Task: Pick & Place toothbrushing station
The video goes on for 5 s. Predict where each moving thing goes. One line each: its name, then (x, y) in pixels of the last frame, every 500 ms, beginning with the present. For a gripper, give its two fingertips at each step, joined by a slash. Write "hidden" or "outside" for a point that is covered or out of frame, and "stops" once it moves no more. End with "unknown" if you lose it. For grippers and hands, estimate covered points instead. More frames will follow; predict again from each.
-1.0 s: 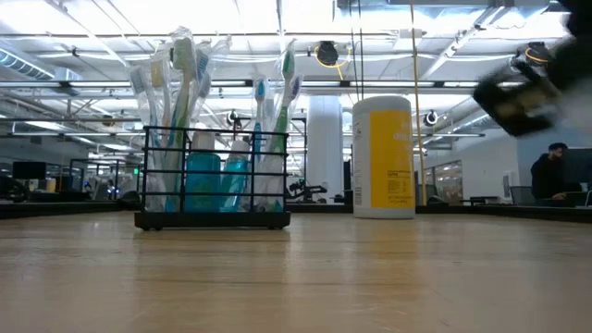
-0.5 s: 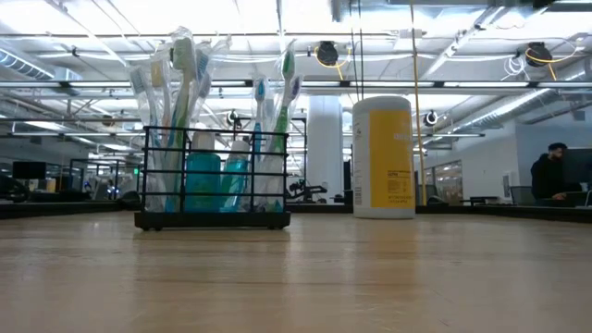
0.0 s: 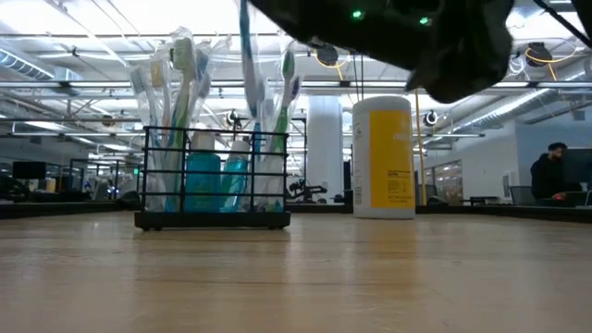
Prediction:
wrapped blue and white toothbrush: (247, 33) (249, 57) (251, 81) (254, 92) (256, 94) (258, 96) (260, 104) (260, 104) (260, 109) (261, 118) (262, 127)
wrapped purple-bristled toothbrush: (274, 142) (272, 142) (270, 143) (265, 145) (259, 146) stops
robot's right gripper: outside (240, 13)/(240, 13) (236, 58)/(237, 59) (244, 71)/(245, 73) (244, 63)/(249, 65) (248, 27)/(263, 34) outside (236, 40)/(243, 47) (229, 36)/(236, 44) (240, 68)/(246, 73) (276, 13)/(279, 19)

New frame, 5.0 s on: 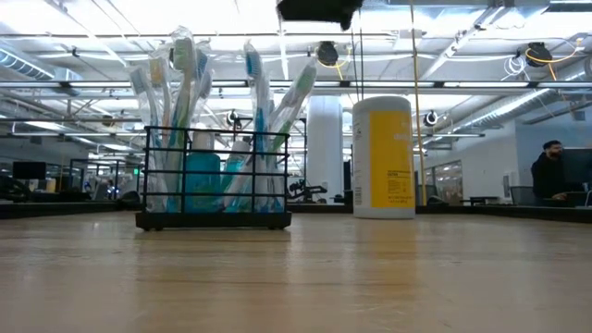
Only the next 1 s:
robot's right gripper: (276, 13)/(279, 19) outside/(374, 3) (441, 8)/(434, 17)

